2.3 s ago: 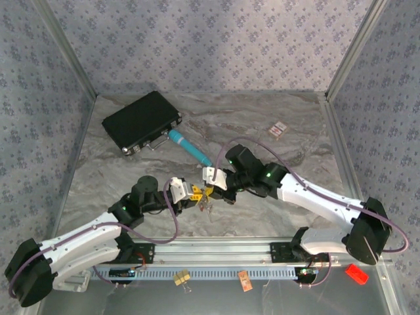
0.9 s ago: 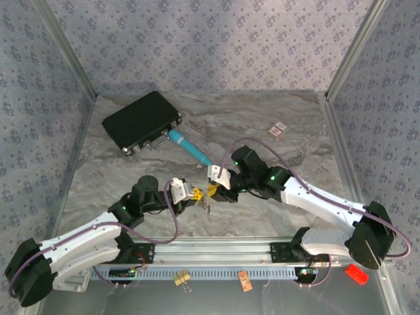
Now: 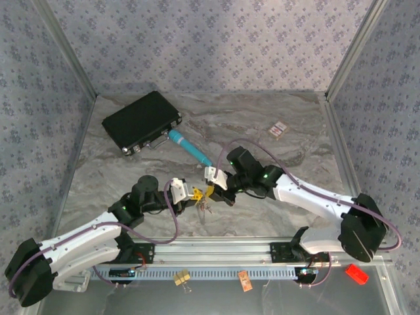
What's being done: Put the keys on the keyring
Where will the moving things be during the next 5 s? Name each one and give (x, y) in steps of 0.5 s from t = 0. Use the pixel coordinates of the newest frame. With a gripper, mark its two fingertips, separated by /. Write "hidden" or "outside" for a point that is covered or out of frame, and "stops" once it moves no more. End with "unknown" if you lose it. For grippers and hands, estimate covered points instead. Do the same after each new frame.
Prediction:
key with yellow tag: (209, 192) (210, 194) (210, 195) (209, 194) (209, 194) (209, 195) (210, 195) (211, 193) (210, 194) (213, 197) (212, 202)
robot's right gripper: (207, 196)/(207, 195) (208, 200)/(209, 194) (207, 196)/(207, 191) (208, 195)/(208, 194) (208, 194)/(208, 194) (207, 195)/(207, 195) (212, 197)/(212, 191) (209, 194)/(209, 193) (208, 196)/(208, 196) (210, 199)/(211, 192) (212, 204)/(214, 196)

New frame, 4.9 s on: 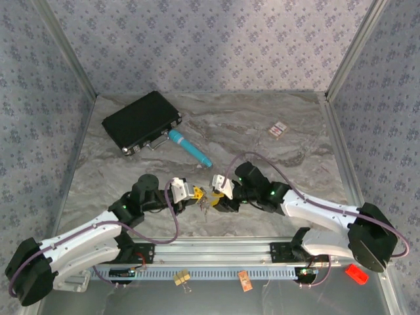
large metal keyring: (203, 204) (203, 204) (202, 204) (203, 204) (203, 204) (205, 201) (204, 196) (178, 194) (192, 201) (198, 202) (199, 201)
key with yellow tag: (213, 202) (211, 202) (209, 201) (209, 196) (209, 191) (212, 191) (211, 188) (187, 184) (213, 196) (225, 198) (227, 198)
key with red tag: (204, 208) (203, 209) (202, 209) (204, 207) (207, 207) (210, 203) (210, 196) (187, 193) (201, 204) (207, 208) (209, 209)
robot's left gripper: (203, 194)/(203, 194) (202, 194)/(202, 194) (202, 193)/(202, 193) (202, 192)/(202, 192) (202, 193)/(202, 193) (201, 187)/(204, 194) (170, 159)/(190, 178) (137, 153)/(164, 161) (133, 153)/(160, 158) (129, 155)/(156, 157) (119, 155)/(145, 154)
robot's right gripper: (211, 204)/(213, 196) (209, 203)/(211, 194) (205, 201)/(208, 193) (206, 195)/(206, 192) (208, 191)/(208, 191) (211, 190)/(211, 190) (207, 182)/(207, 182) (177, 180)/(177, 180) (216, 194)/(216, 194) (236, 197)/(237, 190) (260, 152)/(269, 147)

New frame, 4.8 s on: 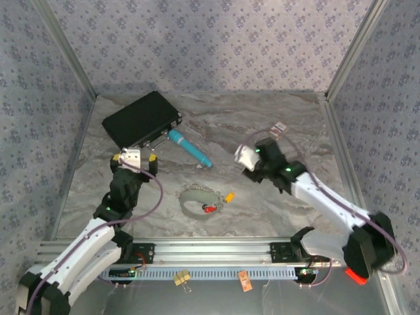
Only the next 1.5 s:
robot's left gripper: (124, 155)/(150, 155) (116, 157)/(140, 155) (122, 154)/(145, 154) (120, 150)/(142, 148)
robot's right gripper: (245, 170)/(250, 161) (277, 158)/(286, 156) (279, 153)/(288, 151) (282, 152)/(293, 151)

